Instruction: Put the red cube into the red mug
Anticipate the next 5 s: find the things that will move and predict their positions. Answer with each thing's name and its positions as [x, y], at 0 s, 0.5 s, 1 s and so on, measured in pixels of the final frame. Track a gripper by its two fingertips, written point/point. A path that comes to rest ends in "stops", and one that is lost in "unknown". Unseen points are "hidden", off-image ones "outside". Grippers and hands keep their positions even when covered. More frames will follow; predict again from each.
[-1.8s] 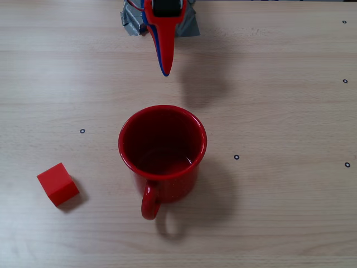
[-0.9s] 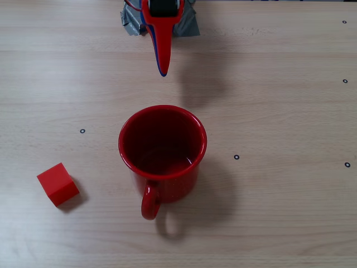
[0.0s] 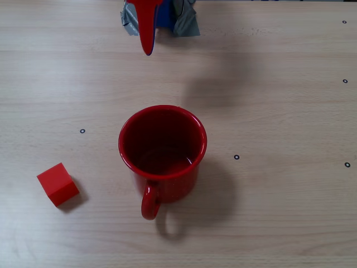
red cube: [58, 185] [58, 185] [58, 185] [58, 185] [58, 185] [58, 185] [58, 185] [58, 185] [58, 185] [66, 180] [68, 176]
robot gripper: [148, 54]/[149, 55] [126, 48]/[129, 49] [95, 65]/[100, 66] [56, 103]/[88, 90] [16, 141]/[76, 113] [3, 168]/[73, 133] [8, 187]/[77, 151] [13, 207]/[80, 168] [25, 207]/[79, 173] [47, 198]/[80, 173] [56, 193]/[81, 170]

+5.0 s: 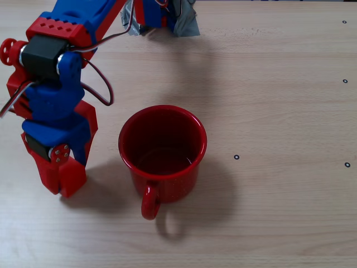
red cube: [68, 176] [49, 126] [41, 88] [118, 67] [150, 84] [168, 110] [168, 127] [164, 144] [168, 162] stops
robot gripper: [56, 193]/[81, 170] [35, 145]/[64, 118] [29, 107]/[56, 76] [117, 85]/[123, 59] [153, 103]/[151, 76] [173, 129]/[166, 101] [173, 147]/[165, 114] [166, 158]/[159, 120] [163, 163]/[157, 121] outside outside

